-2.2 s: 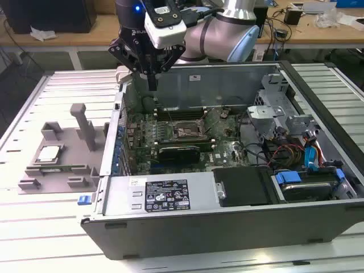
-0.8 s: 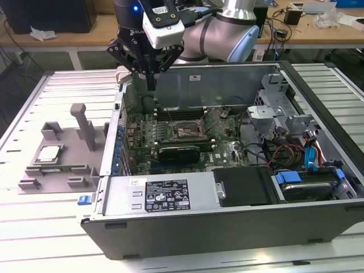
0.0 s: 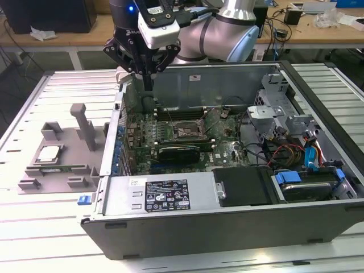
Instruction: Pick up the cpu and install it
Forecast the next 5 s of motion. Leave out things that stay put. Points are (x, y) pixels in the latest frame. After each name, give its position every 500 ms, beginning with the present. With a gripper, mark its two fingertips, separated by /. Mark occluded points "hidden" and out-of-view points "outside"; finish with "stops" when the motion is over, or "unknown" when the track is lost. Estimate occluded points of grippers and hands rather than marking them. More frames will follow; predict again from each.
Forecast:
gripper: (150, 89)/(150, 89) (149, 89)/(148, 89) (147, 89)/(147, 89) (145, 89)/(145, 89) (143, 89)/(142, 89) (140, 89)/(139, 89) (136, 89)/(136, 89) (133, 89)/(133, 89) (132, 89)/(131, 89) (130, 89)/(130, 89) (126, 89)/(125, 89)

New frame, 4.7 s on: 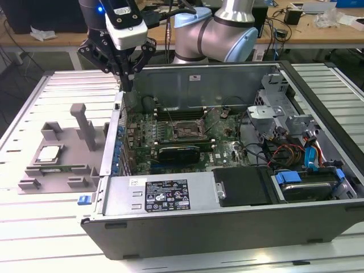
gripper: (129, 89)/(129, 89) (123, 89)/(123, 89) (117, 89)/(117, 89) (112, 89)/(111, 89) (107, 89)/(107, 89) (101, 90)/(101, 90) (93, 90)/(93, 90) (87, 90)/(87, 90) (81, 90)/(80, 90) (75, 90)/(75, 90) (67, 90)/(66, 90)

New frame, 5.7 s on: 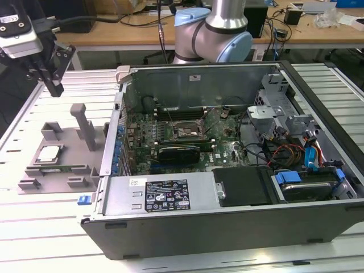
gripper: (58, 93)/(58, 93) (53, 96)/(52, 96) (49, 99)/(49, 99) (46, 101)/(45, 101) (43, 106)/(42, 106) (42, 110)/(41, 110) (42, 111)/(41, 111) (42, 111)/(41, 111) (42, 111)/(41, 111) (39, 112)/(39, 112) (34, 113)/(34, 113)

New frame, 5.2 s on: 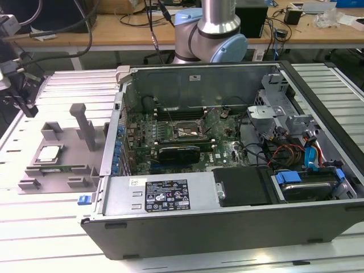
gripper: (33, 113)/(32, 113) (26, 115)/(26, 115) (22, 116)/(21, 116) (18, 119)/(17, 119) (19, 121)/(18, 121) (24, 126)/(24, 126) (28, 129)/(28, 129) (32, 133)/(31, 133) (35, 137)/(35, 137) (37, 140)/(37, 140) (40, 144)/(40, 144)

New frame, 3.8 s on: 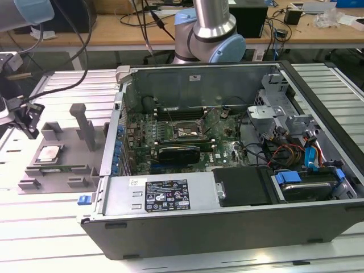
gripper: (34, 135)/(33, 135) (37, 139)/(36, 139) (39, 142)/(39, 142) (42, 147)/(42, 147) (48, 149)/(48, 149) (49, 149)/(47, 149) (55, 149)/(40, 149) (56, 149)/(39, 149) stops

